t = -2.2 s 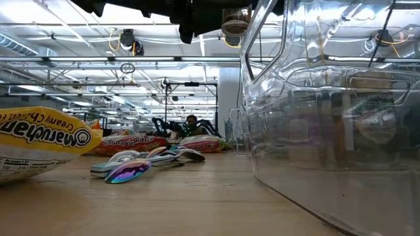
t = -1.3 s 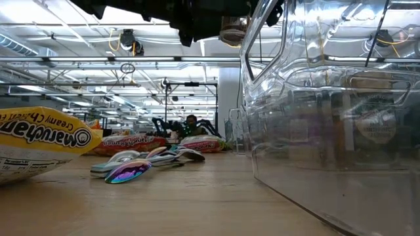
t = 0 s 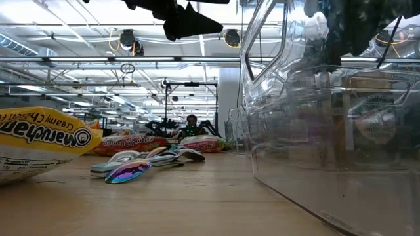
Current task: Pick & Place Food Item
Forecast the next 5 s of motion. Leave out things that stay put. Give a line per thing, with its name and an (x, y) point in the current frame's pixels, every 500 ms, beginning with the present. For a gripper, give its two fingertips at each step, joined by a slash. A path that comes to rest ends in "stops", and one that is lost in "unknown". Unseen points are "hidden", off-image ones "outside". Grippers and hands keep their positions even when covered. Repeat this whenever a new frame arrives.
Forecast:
small spice jar: (311, 88) (322, 115) (323, 121) stops
yellow ramen packet: (34, 143) (34, 143) (34, 143) (34, 143) (34, 143) (34, 143) (34, 143) (34, 143) (34, 143) (33, 145) (47, 127)
robot's left gripper: (222, 28)/(228, 0) (221, 30)/(228, 1) (221, 30)/(228, 1) (231, 61)/(243, 39) (232, 65)/(245, 44) (218, 40)/(226, 14) (164, 56)/(173, 39) (117, 109)/(105, 81) (98, 140)/(42, 114) (83, 139)/(41, 123) (79, 93)/(77, 92)
robot's right gripper: (302, 64)/(295, 73) (307, 88)/(299, 95) (310, 87)/(298, 92) (312, 91)/(301, 96) (320, 100)/(302, 106) (312, 38)/(293, 54) outside/(304, 11) stops

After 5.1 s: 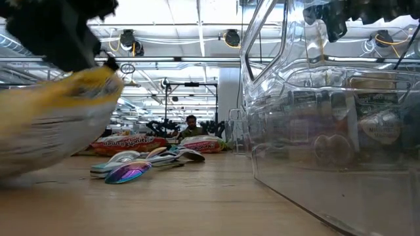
yellow ramen packet: (50, 123) (154, 46) (179, 59) (205, 73) (213, 70) (209, 66) (225, 64) (244, 71) (253, 92) (256, 108) (258, 117)
robot's left gripper: (96, 70)/(95, 69) (156, 2)/(156, 1) (180, 19)/(180, 19) (201, 38)/(201, 39) (208, 36)/(208, 36) (210, 29)/(210, 29) (211, 24)/(211, 24) (201, 15)/(203, 13) (201, 15)/(203, 12) (201, 19)/(202, 16) (201, 19)/(203, 15)
robot's right gripper: outside/(304, 13) outside (238, 29)/(240, 40) (221, 40)/(224, 48) (221, 43)/(224, 52) (223, 48)/(223, 52) (226, 43)/(226, 43) (248, 53)/(248, 53) (253, 75)/(253, 75) (252, 93)/(252, 93) (258, 101)/(258, 101)

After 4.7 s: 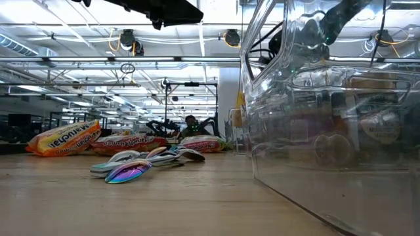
yellow ramen packet: (259, 114) (258, 119) (257, 125) (257, 130) stops
robot's left gripper: (201, 19)/(203, 15) (201, 19)/(203, 15) (201, 19)/(203, 15) (200, 20)/(202, 16) (195, 36)/(197, 33) (138, 98)/(146, 98) (82, 115)/(104, 117) (76, 124)/(98, 126) (97, 125)/(104, 125) (97, 127)/(99, 128) (90, 129)/(102, 132)
robot's right gripper: (255, 98)/(255, 98) (257, 107)/(257, 107) (256, 114)/(255, 113) (253, 97)/(253, 94) (254, 38)/(254, 44) (276, 21)/(272, 29) stops

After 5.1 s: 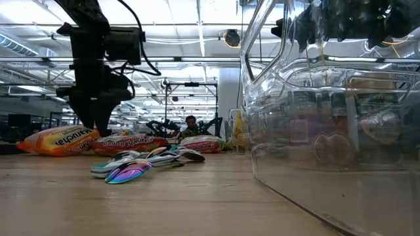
orange ramen packet: (60, 141) (50, 140) (58, 140) (130, 102) (183, 75) (201, 62) (208, 46) (209, 40) (204, 41) (213, 49) (234, 61)
robot's left gripper: (89, 130)/(100, 133) (83, 138)/(87, 140) (92, 133)/(92, 133) (148, 73)/(148, 73) (188, 39)/(188, 39) (210, 32)/(210, 32) outside outside outside outside outside
robot's right gripper: (278, 21)/(273, 28) (278, 21)/(273, 28) (278, 21)/(273, 28) (276, 20)/(271, 28) (257, 21)/(253, 29) (242, 26)/(238, 33) (256, 12)/(242, 22) (252, 11)/(237, 22) (238, 24)/(226, 32) (239, 21)/(238, 21) (251, 37)/(251, 37)

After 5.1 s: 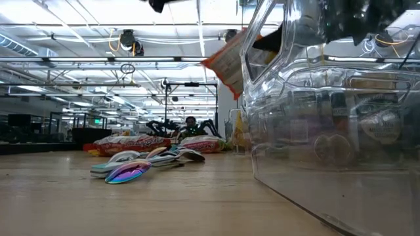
orange ramen packet: (238, 63) (246, 85) (254, 108) (261, 127) (260, 133) stops
robot's left gripper: outside (196, 12)/(196, 10) (196, 12)/(196, 10) (196, 12)/(196, 10) (196, 13)/(196, 11) (196, 13)/(196, 11) (184, 60)/(185, 59) (163, 91)/(165, 91) (137, 125)/(148, 127) (128, 141)/(142, 144) (127, 143)/(135, 145)
robot's right gripper: (254, 43)/(254, 43) (264, 84)/(264, 84) (259, 100)/(259, 100) (261, 106)/(262, 107) (263, 102)/(269, 105) (267, 87)/(270, 92) stops

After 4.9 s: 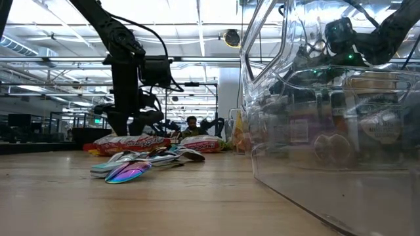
teal and white food pouch: hidden (130, 140) (153, 118) (169, 88) (186, 72) (194, 68) (195, 66) (205, 66) (226, 64) (246, 88) (261, 113)
robot's left gripper: (126, 142)/(136, 145) (136, 139)/(136, 139) (153, 94)/(153, 94) (171, 53)/(171, 53) (189, 34)/(189, 33) (202, 23)/(202, 23) (201, 25)/(201, 25) (201, 25)/(201, 24) (193, 19)/(197, 15) (193, 21)/(198, 18) (194, 22)/(198, 18)
robot's right gripper: (266, 87)/(270, 91) (266, 87)/(270, 91) (266, 87)/(270, 91) (258, 70)/(260, 75) (247, 37)/(244, 48) (227, 35)/(223, 46) (213, 43)/(211, 51) (214, 47)/(213, 48) (235, 39)/(235, 39) (253, 71)/(253, 71) (257, 104)/(257, 104)

